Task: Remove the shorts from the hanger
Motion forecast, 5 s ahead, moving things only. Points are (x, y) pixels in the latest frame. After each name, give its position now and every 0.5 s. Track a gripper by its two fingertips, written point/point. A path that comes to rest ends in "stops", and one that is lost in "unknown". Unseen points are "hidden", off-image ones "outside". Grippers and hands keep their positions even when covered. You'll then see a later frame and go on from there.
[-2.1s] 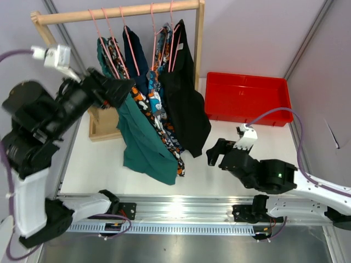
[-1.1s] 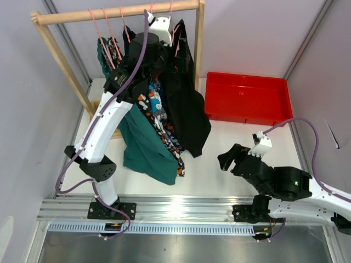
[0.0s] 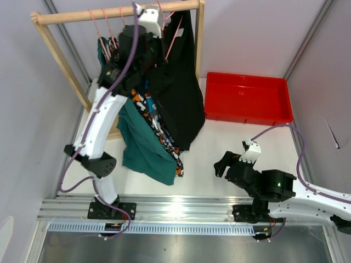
black shorts: (178, 88) (161, 104) (161, 129) (165, 147) (171, 149) (198, 124) (211, 121) (222, 120) (233, 110) (281, 61) (256, 92)
blue and orange patterned shorts: (162, 95) (167, 98) (166, 99) (166, 99) (166, 99) (166, 99) (166, 99) (166, 99) (166, 103) stops
navy shorts: (144, 88) (142, 91) (140, 95) stops
orange camouflage shorts: (143, 107) (135, 110) (130, 111) stops
green shorts: (138, 127) (131, 127) (123, 124) stops
pink hanger: (167, 28) (159, 52) (164, 93) (152, 110) (156, 109) (164, 103) (158, 96) (158, 90) (169, 79) (168, 111) (177, 90)
robot's left gripper: (165, 46)/(165, 46) (151, 73)/(151, 73) (157, 121)/(157, 121) (143, 135)/(143, 135) (146, 139)/(146, 139) (157, 142)/(157, 142) (162, 145)/(162, 145) (167, 140)/(167, 140) (183, 119)/(183, 119) (175, 149)/(175, 149) (184, 114)/(184, 114)
robot's right gripper: (215, 164)/(231, 168) (216, 153)/(233, 155) (213, 135)/(233, 129) (210, 123)/(233, 115) (228, 104)/(228, 104) (263, 72)/(263, 72) (260, 66)/(260, 66) (273, 57)/(273, 57) (247, 62)/(247, 62) (298, 7)/(298, 7) (231, 84)/(243, 92)

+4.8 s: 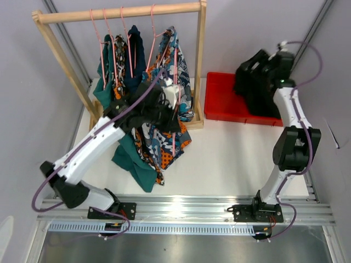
black shorts: (259, 90) (251, 95) stops
blue and orange patterned shorts: (166, 103) (166, 103) (166, 103) (166, 103) (166, 103) (166, 103) (166, 103) (166, 103) (166, 103) (166, 102) (154, 98)
pink hanger: (174, 101) (183, 66) (164, 59) (169, 61) (175, 63) (176, 47) (177, 49) (177, 52) (174, 50) (173, 50) (176, 52)
pink hanger: (156, 43) (156, 43) (156, 43) (156, 43) (156, 43) (156, 43) (156, 43) (156, 43) (157, 42) (157, 41) (143, 38)
robot's left gripper: (180, 131)/(180, 131) (189, 92)/(189, 92) (166, 77)/(166, 77) (147, 63)/(147, 63) (177, 74)/(177, 74) (178, 51)/(178, 51) (181, 56)/(182, 55) (161, 59)/(174, 59) (146, 60)/(160, 61) (153, 59)/(153, 59) (142, 57)/(142, 57)
robot's right gripper: (243, 64)/(253, 72) (226, 106)/(239, 110) (224, 123)/(236, 127) (222, 127)/(234, 131) (225, 134)/(239, 139) (229, 147)/(242, 152) (232, 152)/(244, 157) (229, 151)/(242, 157) (230, 150)/(242, 156) (230, 150)/(243, 157) (231, 141)/(245, 148)

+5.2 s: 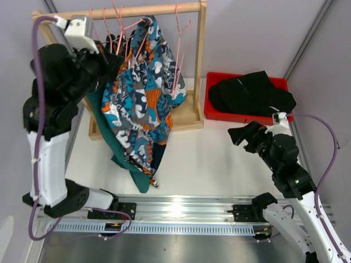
blue and orange patterned shorts: (143, 94) (137, 139) (151, 145) (165, 142) (176, 132) (186, 126) (183, 131) (177, 148) (241, 90) (264, 83) (264, 89)
pink hanger: (180, 54) (177, 50) (181, 49) (179, 47) (179, 45) (179, 45) (179, 46) (180, 47) (181, 46) (177, 48) (175, 50)
pink hanger: (129, 36) (137, 103) (145, 111) (150, 113) (159, 120) (167, 123) (160, 111) (136, 85) (140, 94) (150, 81) (156, 66)
robot's left gripper: (123, 57)/(123, 57) (128, 123)/(128, 123) (130, 133)/(130, 133) (133, 136)/(133, 136) (147, 151)/(147, 151) (153, 162)/(153, 162) (147, 155)/(147, 155) (147, 108)/(147, 108) (142, 121)/(142, 121) (150, 100)/(150, 100) (159, 60)/(159, 60)
robot's right gripper: (229, 130)/(244, 135) (206, 119)/(220, 116) (188, 119)/(203, 113) (199, 102)/(199, 102) (223, 64)/(223, 64) (227, 56)/(227, 56) (231, 63)/(231, 63) (193, 117)/(193, 117) (282, 15)/(282, 15) (240, 64)/(254, 72) (225, 102)/(240, 107)

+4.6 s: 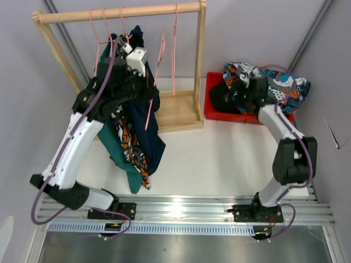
navy shorts: (142, 104) (142, 104) (142, 104) (142, 104) (142, 104) (142, 104) (136, 103) (128, 102) (130, 133) (151, 156) (162, 153)
orange camouflage shorts: (123, 115) (123, 115) (123, 115) (123, 115) (123, 115) (122, 115) (119, 116) (114, 115) (120, 109) (123, 109) (123, 110)
green shorts: (110, 115) (110, 115) (110, 115) (110, 115) (110, 115) (110, 115) (108, 115) (104, 113) (102, 110) stops
pink hanger: (174, 51) (176, 50) (177, 50) (177, 50) (179, 50) (180, 50) stops
pink hanger: (155, 77) (156, 62) (159, 50) (160, 50) (161, 50) (162, 50) (163, 51) (163, 52) (162, 52) (168, 51) (170, 50)
pink hanger: (129, 44) (129, 44) (129, 44) (129, 44) (129, 44) (130, 44) (128, 43) (117, 46) (125, 98) (142, 128) (146, 121)
robot's left gripper: (157, 92)/(157, 92) (160, 55)/(160, 55) (159, 55)/(164, 54) (134, 55)/(149, 54) (123, 64)/(138, 63) (133, 67)/(135, 66) (129, 62)/(129, 62) (114, 72)/(114, 72) (126, 115)/(126, 115) (138, 151)/(138, 151) (140, 133)/(140, 133)
robot's right gripper: (226, 96)/(240, 103) (224, 108)/(239, 111) (227, 132)/(241, 136) (228, 134)/(241, 139) (229, 136)/(242, 141) (232, 138)/(245, 143) (232, 139)/(245, 144) (230, 132)/(245, 135) (228, 135)/(243, 135) (214, 124)/(228, 122) (225, 126)/(239, 122)

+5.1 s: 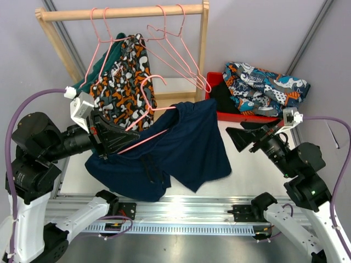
navy shorts: (163, 152) (149, 152) (171, 140) (202, 132) (207, 138) (208, 136) (209, 141) (213, 139) (234, 117) (253, 98) (252, 102)
pink hanger: (146, 118) (146, 119) (155, 117) (176, 117) (185, 118) (189, 119) (158, 99) (142, 84) (148, 87) (153, 87) (139, 62)
robot's left gripper: (140, 133)/(140, 133) (139, 135)/(139, 135) (145, 139)/(145, 139) (156, 145)/(156, 145) (162, 145)/(162, 145) (164, 147)/(164, 147) (160, 146)/(160, 146) (150, 128)/(150, 128) (152, 146)/(152, 146) (162, 121)/(162, 121) (146, 89)/(146, 89)
robot's right gripper: (226, 127)/(240, 122) (200, 117)/(213, 114) (215, 102)/(215, 102) (267, 87)/(267, 87) (272, 94)/(272, 94) (273, 93)/(273, 93) (279, 99)/(279, 99) (256, 91)/(256, 91) (281, 25)/(281, 25) (256, 51)/(264, 62) (247, 90)/(256, 98)

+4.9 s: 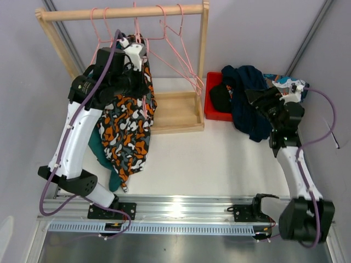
orange camouflage shorts: (124, 110) (124, 110) (124, 110) (124, 110) (124, 110) (125, 110) (126, 110) (127, 110) (124, 114) (129, 132) (146, 148)
green shorts: (101, 108) (101, 108) (101, 108) (101, 108) (101, 108) (102, 109) (102, 111) (103, 112) (104, 109) (106, 103) (108, 99)
pink hanger: (170, 50) (170, 50) (170, 50) (166, 52) (166, 53) (164, 53) (161, 52) (158, 52) (158, 52) (162, 52) (167, 51)
pink hanger: (140, 63) (124, 58) (136, 51) (139, 50) (144, 51) (146, 52) (144, 52) (143, 52) (144, 52) (151, 51) (155, 50)
pink hanger: (114, 48) (114, 48) (114, 48) (114, 48) (114, 48) (112, 48) (110, 48) (107, 47) (107, 61) (123, 94) (147, 120)
robot's left gripper: (148, 91)/(148, 91) (123, 70)/(123, 70) (133, 60)/(133, 60) (140, 60)/(140, 60) (128, 70)/(145, 69) (80, 66)/(102, 62) (97, 65)/(113, 62) (111, 66)/(111, 66) (106, 60)/(106, 60) (118, 119)/(118, 119) (144, 145)/(144, 145)
robot's right gripper: (247, 91)/(255, 99) (239, 104)/(249, 110) (240, 118)/(250, 124) (240, 128)/(250, 133) (238, 130)/(249, 137) (241, 136)/(252, 142) (241, 144)/(253, 151) (242, 147)/(254, 154) (242, 145)/(254, 152) (243, 135)/(256, 136) (243, 136)/(255, 132)

